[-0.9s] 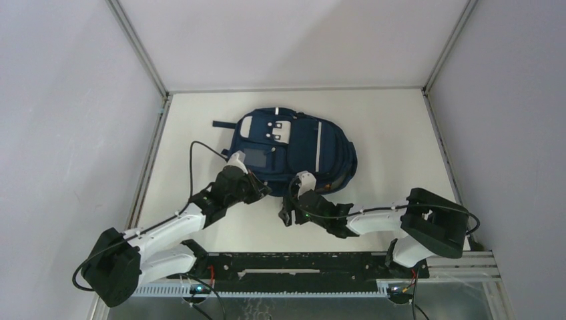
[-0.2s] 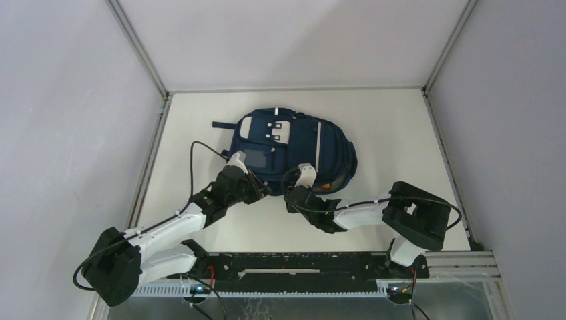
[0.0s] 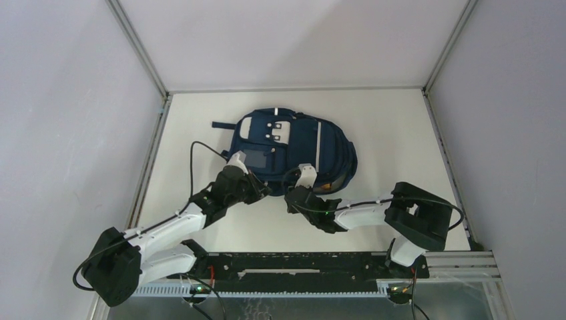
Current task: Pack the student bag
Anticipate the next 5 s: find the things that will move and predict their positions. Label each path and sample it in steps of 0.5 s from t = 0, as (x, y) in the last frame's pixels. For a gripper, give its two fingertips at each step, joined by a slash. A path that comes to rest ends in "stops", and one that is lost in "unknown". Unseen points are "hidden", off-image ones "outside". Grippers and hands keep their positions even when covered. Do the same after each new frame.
navy blue backpack: (292, 152) (294, 157) (284, 157) (285, 156) (288, 154) (290, 153) (290, 153) (290, 154) (287, 155) (284, 156) (281, 156)
robot's left gripper: (271, 190)/(271, 190) (264, 187)/(264, 187) (248, 184)/(248, 184) (236, 173)/(236, 173) (232, 132)/(248, 123) (255, 197)/(270, 189) (269, 203)/(282, 193) (277, 200)/(282, 196) (276, 196)/(276, 196) (245, 186)/(245, 186) (254, 178)/(265, 179)
robot's right gripper: (288, 196)/(288, 196) (302, 201)/(302, 201) (323, 205)/(323, 205) (328, 198)/(328, 198) (296, 213)/(296, 213) (295, 206)/(295, 206) (293, 208)/(293, 208) (294, 212)/(294, 212) (296, 211)/(296, 211) (310, 201)/(310, 201) (314, 200)/(314, 200)

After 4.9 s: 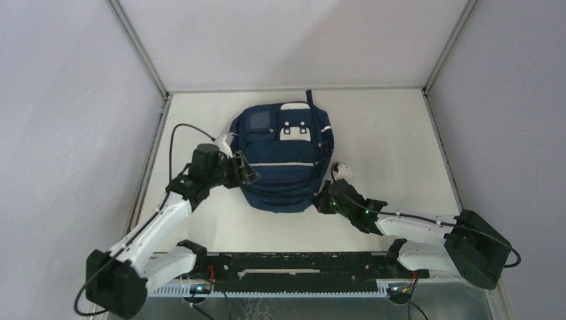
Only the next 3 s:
navy blue backpack: (281, 156) (281, 156) (281, 156) (282, 159) (283, 163) (287, 165) (289, 166)
robot's left gripper: (247, 178)/(258, 176) (285, 194)/(293, 210) (293, 189)/(299, 202) (295, 194)/(295, 194) (272, 200)/(272, 200) (263, 195)/(267, 200) (237, 156)/(261, 160)
robot's right gripper: (314, 200)/(314, 200) (314, 201)/(314, 201) (314, 201)/(314, 201) (314, 200)/(314, 200) (324, 190)/(324, 190) (336, 180)/(336, 180) (353, 167)/(373, 173)

